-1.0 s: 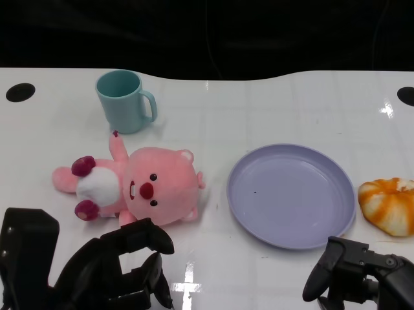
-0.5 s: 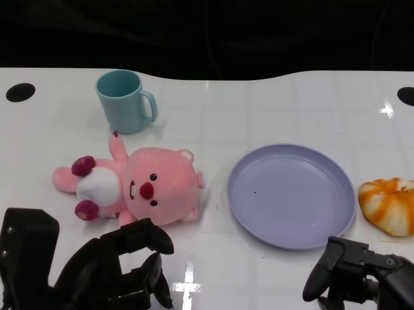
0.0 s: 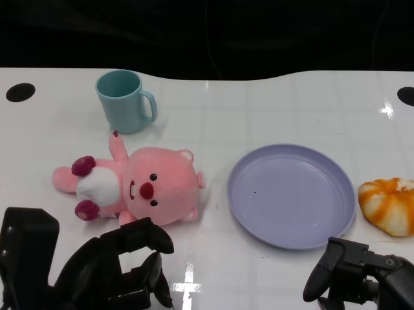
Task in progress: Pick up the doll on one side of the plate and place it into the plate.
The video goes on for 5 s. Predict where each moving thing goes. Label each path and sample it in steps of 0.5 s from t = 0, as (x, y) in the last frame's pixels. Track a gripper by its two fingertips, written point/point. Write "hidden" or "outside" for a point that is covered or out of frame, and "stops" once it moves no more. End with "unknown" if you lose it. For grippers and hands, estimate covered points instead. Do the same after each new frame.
pink plush doll: (136, 185) (136, 185) (136, 185) (136, 185) (136, 185) (136, 185) (136, 182) (136, 177) (138, 177) (138, 182) (139, 190)
left gripper: (171, 306)/(172, 252) (162, 239)/(179, 226) (150, 234)/(166, 187) (138, 230)/(153, 147) (125, 215)/(142, 133) (118, 208)/(133, 138) (115, 204)/(127, 149) (112, 198)/(122, 161) (117, 199)/(125, 163) (112, 207)/(128, 169) (113, 214)/(128, 171)

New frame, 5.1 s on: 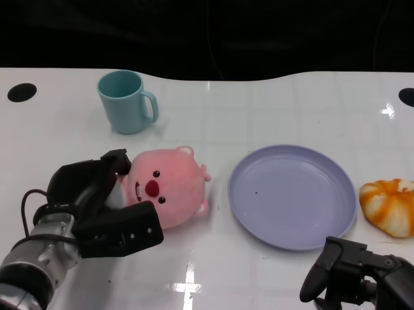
pink plush doll: (140, 191) (148, 189) (170, 169) (226, 149) (275, 154) (293, 167) (297, 181) (296, 187) stops
left gripper: (113, 215)/(128, 172) (122, 211)/(138, 163) (142, 192)/(158, 139) (197, 170)/(215, 118) (247, 174)/(262, 127) (265, 181)/(279, 140) (274, 189)/(291, 138) (274, 196)/(292, 124) (268, 201)/(285, 108) (247, 209)/(264, 120) (216, 215)/(236, 160)
right gripper: (322, 309)/(303, 300) (325, 309)/(306, 298) (324, 309)/(305, 296) (318, 309)/(299, 298) (312, 309)/(293, 300) (309, 309)/(289, 302) (309, 309)/(290, 305) (311, 309)/(292, 303) (315, 309)/(296, 301) stops

